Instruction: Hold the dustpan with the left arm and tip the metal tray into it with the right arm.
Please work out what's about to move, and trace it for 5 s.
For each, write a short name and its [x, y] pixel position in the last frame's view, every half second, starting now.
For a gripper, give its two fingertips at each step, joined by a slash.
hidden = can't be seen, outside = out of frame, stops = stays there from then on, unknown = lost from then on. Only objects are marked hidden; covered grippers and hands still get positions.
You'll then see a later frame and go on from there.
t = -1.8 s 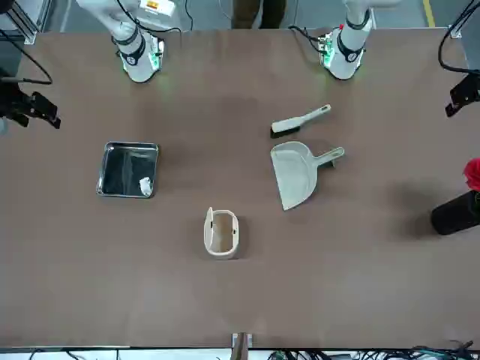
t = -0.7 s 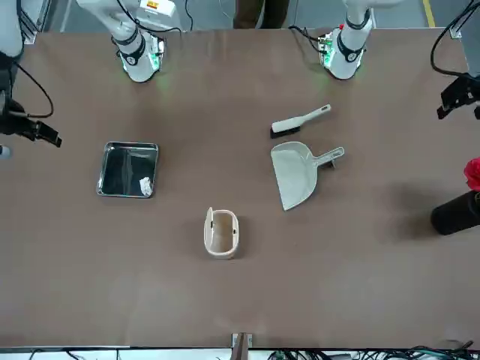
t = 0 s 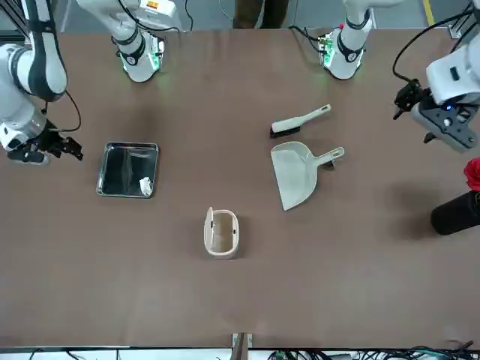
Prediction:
metal tray: [128, 169] [128, 169] [128, 169] [128, 169] [128, 169] [128, 170] [129, 171] [130, 172] [132, 173] [134, 175] [136, 177]
crumpled white paper: [145, 186] [145, 186] [145, 186] [145, 186] [145, 186] [145, 186] [146, 187] [147, 188] [150, 191] [153, 195] [156, 199]
left gripper: [82, 159]/[59, 156] [94, 169]/[73, 166] [99, 169]/[86, 170] [105, 170]/[98, 174] [107, 172]/[102, 177] [107, 174]/[104, 178] stops
right gripper: [395, 119]/[425, 142] [367, 133]/[391, 159] [348, 150]/[370, 167] [329, 166]/[348, 175] [322, 168]/[343, 175] [318, 166]/[340, 172] [315, 165]/[336, 170] [314, 166]/[334, 168] [314, 165]/[333, 168] [312, 166]/[332, 170] [305, 165]/[326, 172]

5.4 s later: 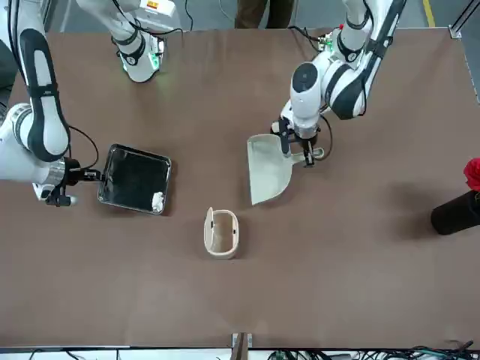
metal tray: [135, 179] [139, 177] [148, 173] [154, 161] [173, 150] [190, 142] [201, 138] [201, 143] [199, 155] [198, 160] [198, 160]
pale green dustpan: [274, 166] [247, 150] [233, 157] [233, 166] stops
crumpled white paper: [157, 202] [163, 200] [173, 199] [181, 188] [199, 177] [214, 169] [222, 161] [222, 163] [219, 176] hidden hidden
left gripper: [106, 176]/[104, 180] [109, 175]/[107, 179] [115, 169]/[114, 173] [121, 157]/[120, 161] [145, 142]/[143, 147] [172, 128]/[169, 133] [191, 117]/[188, 121] [195, 122]/[192, 126] [194, 131]/[190, 134] [191, 133]/[187, 136] [188, 129]/[183, 132]
right gripper: [287, 156]/[310, 165] [260, 136]/[283, 150] [239, 148]/[264, 155] [237, 158]/[262, 162] stops

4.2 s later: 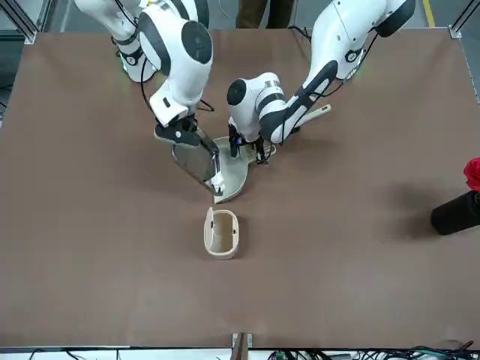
metal tray: [198, 160] [198, 160] [198, 160] [198, 160] [190, 166] [182, 171] [167, 173] [144, 170] [120, 168] [109, 169] [125, 169]
pale green dustpan: [233, 166] [233, 166] [233, 166] [233, 166] [234, 166] [234, 166] [234, 166] [234, 166] [235, 166] [236, 164] [249, 159]
crumpled white paper: [217, 182] hidden hidden hidden hidden hidden [238, 173] [238, 173] [238, 173] [240, 170] [254, 166]
left gripper: [193, 135]/[189, 138] [190, 131]/[185, 134] [186, 128]/[182, 130] [183, 124]/[179, 127] [176, 133]/[171, 136] [169, 143]/[163, 145] [151, 150]/[146, 152] [119, 152]/[115, 156] [86, 155]/[84, 159] [76, 161]/[73, 165] [94, 166]/[92, 169]
right gripper: [234, 156]/[262, 164] [234, 156]/[262, 164] [235, 156]/[262, 164] [235, 157]/[262, 164] [235, 156]/[262, 163] [235, 156]/[263, 162] [236, 155]/[264, 161] [239, 154]/[267, 161] [241, 153]/[269, 161] [243, 151]/[271, 160] [263, 148]/[289, 155]

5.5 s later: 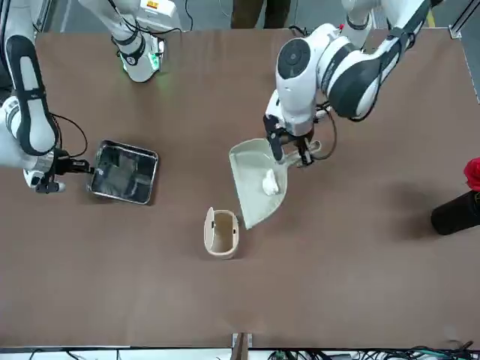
pale green dustpan: [264, 178] [273, 198] [279, 214] [280, 223] [277, 225] [273, 227] [283, 211] [294, 195] [305, 178] [305, 164] [297, 167]
crumpled white paper: [270, 183] [280, 201] [286, 215] [277, 224] [248, 229] [220, 235] stops
left gripper: [95, 169]/[93, 173] [98, 172]/[96, 176] [99, 176]/[96, 180] [92, 175]/[85, 179] [75, 169]/[59, 171] [58, 162]/[33, 164] [53, 152]/[25, 154] [49, 142]/[16, 144] [49, 133]/[12, 136] [55, 139]/[20, 142] [48, 135]/[14, 136]
right gripper: [281, 162]/[307, 164] [286, 174]/[316, 177] [287, 184]/[321, 187] [282, 188]/[321, 192] [271, 188]/[316, 194] [261, 188]/[311, 196] [283, 177]/[324, 186] [306, 165]/[337, 176] [329, 155]/[349, 171] [320, 153]/[342, 166] [309, 162]/[331, 173]

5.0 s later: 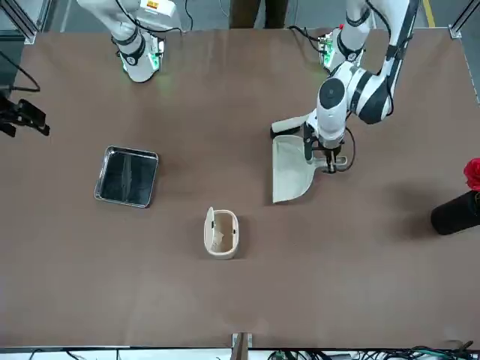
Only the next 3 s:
right gripper: [309, 162]/[331, 173] [309, 166]/[331, 175] [305, 166]/[327, 173] [310, 163]/[332, 169] [329, 160]/[349, 164] [361, 133]/[395, 155] [415, 115]/[453, 120]

